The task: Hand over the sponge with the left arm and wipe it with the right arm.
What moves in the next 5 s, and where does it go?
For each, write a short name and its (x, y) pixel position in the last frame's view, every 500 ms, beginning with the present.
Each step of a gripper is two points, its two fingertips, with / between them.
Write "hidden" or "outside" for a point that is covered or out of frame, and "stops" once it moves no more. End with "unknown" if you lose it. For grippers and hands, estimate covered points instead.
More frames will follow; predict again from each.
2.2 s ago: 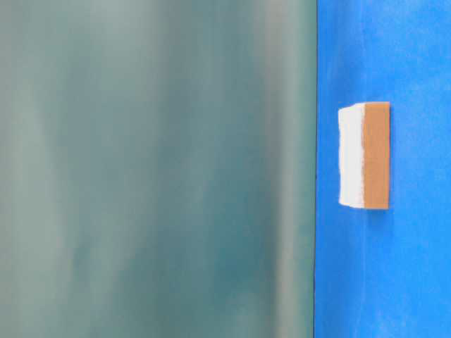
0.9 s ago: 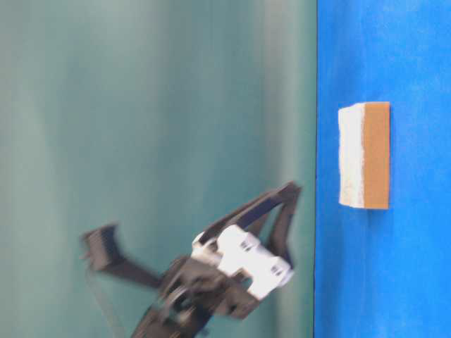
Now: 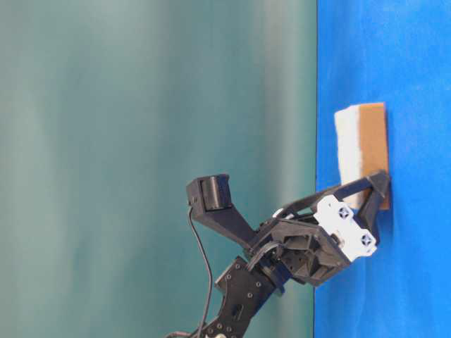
orange and white sponge: (363, 156) (347, 164) (297, 158) (297, 159) (299, 160) (304, 163) (307, 164) (303, 165) (291, 159) (317, 155) (367, 153)
left gripper: (387, 175)/(375, 176) (361, 188)/(353, 188) (314, 187)/(309, 187) (314, 188)/(309, 188) (315, 190)/(310, 190) (319, 193)/(314, 193) (321, 193)/(315, 194) (319, 193)/(311, 194) (274, 239)/(261, 232) (242, 274)/(232, 270) (229, 289)/(225, 298)
right gripper: outside outside outside outside (206, 76)/(198, 79) (275, 128)/(263, 131) (318, 153)/(308, 153) (304, 153)/(299, 151) (292, 144)/(288, 143) (319, 139)/(314, 138) (369, 138)/(363, 138)

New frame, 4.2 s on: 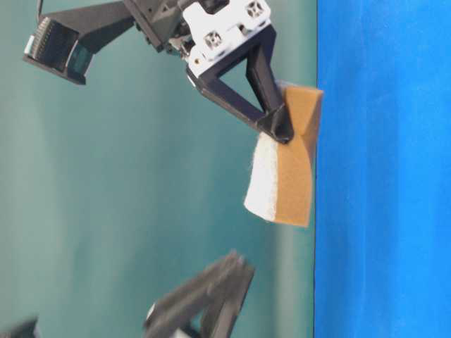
orange and white sponge: (287, 156) (336, 154) (386, 152) (426, 151) (372, 139) (369, 140) (446, 158) (420, 148) (393, 138) (391, 133) (447, 144)
left gripper: (250, 265)/(236, 254) (237, 280)/(230, 281) (223, 295)/(223, 308) (213, 307)/(218, 330) stops
right gripper: (288, 139)/(284, 139) (338, 139)/(333, 138) (388, 138)/(382, 137) (427, 138)/(420, 137) (373, 129)/(368, 128) (374, 131)/(369, 130) (450, 130)/(447, 130) (424, 126)/(420, 126) (397, 123)/(393, 122) (395, 119)/(390, 118) (450, 122)/(447, 122)

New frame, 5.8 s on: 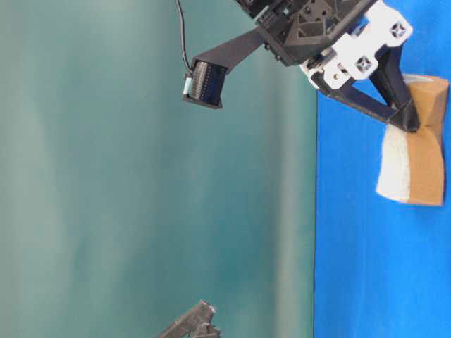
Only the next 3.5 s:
right gripper: (415, 130)/(409, 128) (425, 130)/(408, 127) (434, 131)/(407, 125) (357, 131)/(330, 127) (231, 113)/(219, 114) (209, 99)/(202, 104) (174, 54)/(168, 58) outside

